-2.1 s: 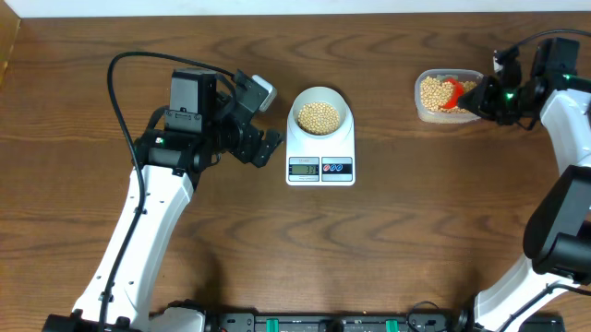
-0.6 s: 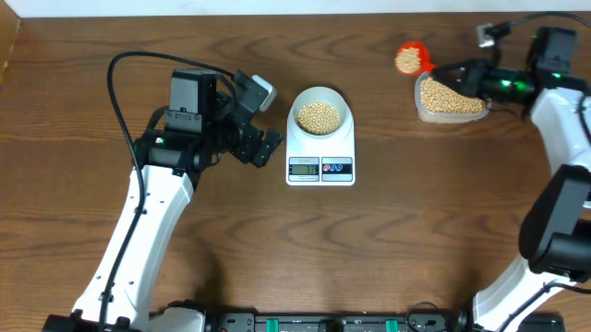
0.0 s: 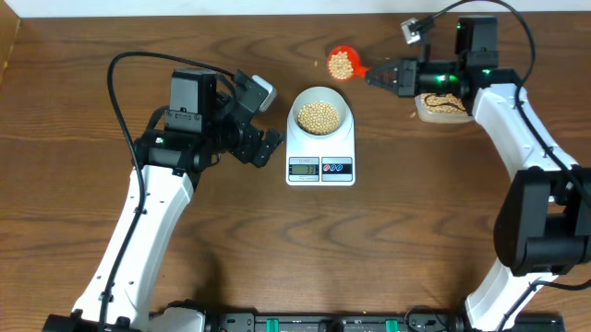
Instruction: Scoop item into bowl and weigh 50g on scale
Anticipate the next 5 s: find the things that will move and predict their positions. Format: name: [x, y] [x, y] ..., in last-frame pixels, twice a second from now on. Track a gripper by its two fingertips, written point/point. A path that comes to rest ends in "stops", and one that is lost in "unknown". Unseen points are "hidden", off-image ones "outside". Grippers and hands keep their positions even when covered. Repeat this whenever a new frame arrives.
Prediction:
red measuring scoop: [353, 66] [345, 75] [339, 85] [334, 94] stops
robot's right gripper: [367, 76]/[367, 76] [357, 81]/[357, 81] [355, 91]/[355, 91] [343, 101]/[343, 101] stops

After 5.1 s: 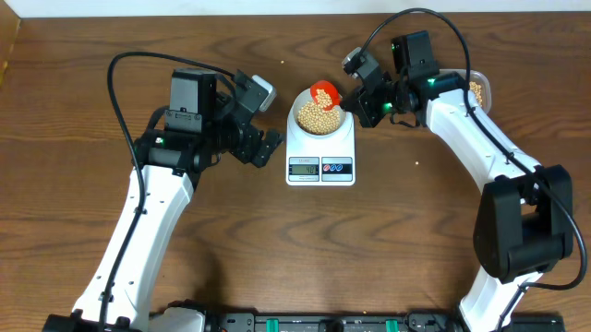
red measuring scoop: [331, 98] [331, 99] [328, 101] [325, 102] [324, 103] [320, 103] [314, 102] [340, 83] [399, 64] [456, 67] [476, 79]
robot's right gripper: [342, 104]/[342, 104] [342, 105]/[342, 105] [338, 107]/[338, 107] [336, 109]/[336, 109] [334, 109]/[334, 109] [334, 110]/[334, 110] [330, 111]/[330, 111] [345, 89]/[345, 89] [411, 72]/[411, 72] [466, 77]/[466, 77] [482, 89]/[482, 89]

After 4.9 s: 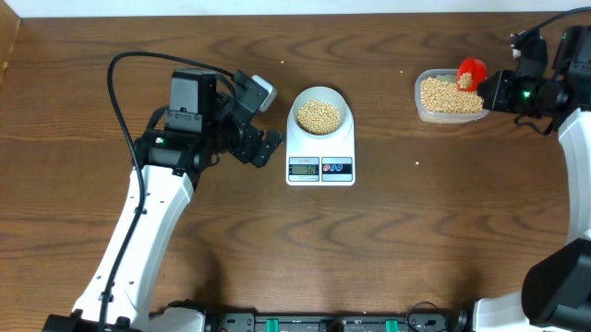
red measuring scoop: [477, 78] [476, 81] [486, 81] [479, 84] [465, 100] [464, 102] [464, 104] [463, 106] stops
robot's right gripper: [480, 87]/[480, 87] [475, 92]/[475, 92] [484, 92]/[484, 92] [476, 94]/[476, 94] [466, 100]/[466, 100] [462, 107]/[462, 107] [462, 106]/[462, 106] [461, 102]/[467, 109] [455, 95]/[473, 116] [444, 104]/[481, 126] [443, 100]/[489, 105]

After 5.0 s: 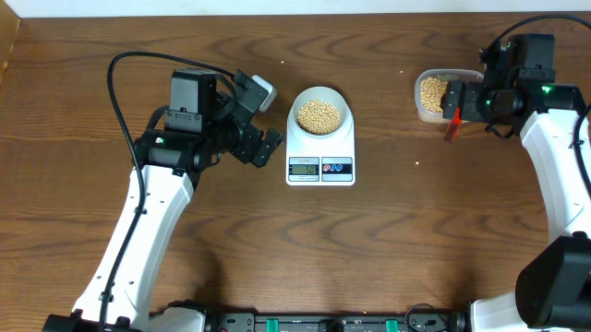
robot's left gripper: [249, 108]/[283, 135] [249, 108]/[283, 135] [249, 108]/[283, 135] [249, 108]/[283, 135] [249, 108]/[283, 135] [249, 108]/[283, 136] [247, 131]/[280, 157] [221, 167]/[261, 189] [197, 187]/[242, 195] [181, 187]/[226, 189] [168, 186]/[211, 181]

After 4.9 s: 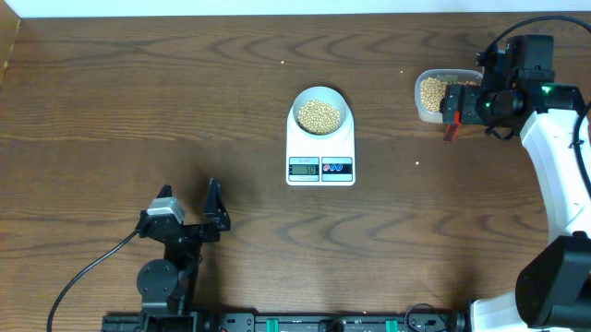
robot's right gripper: [442, 105]/[489, 108] [442, 105]/[489, 109] [442, 105]/[489, 109] [442, 105]/[489, 109] [442, 105]/[489, 109] [442, 105]/[489, 109] [444, 99]/[491, 102] [444, 128]/[493, 127] [439, 179]/[488, 177] [443, 186]/[493, 186] [447, 184]/[500, 184]

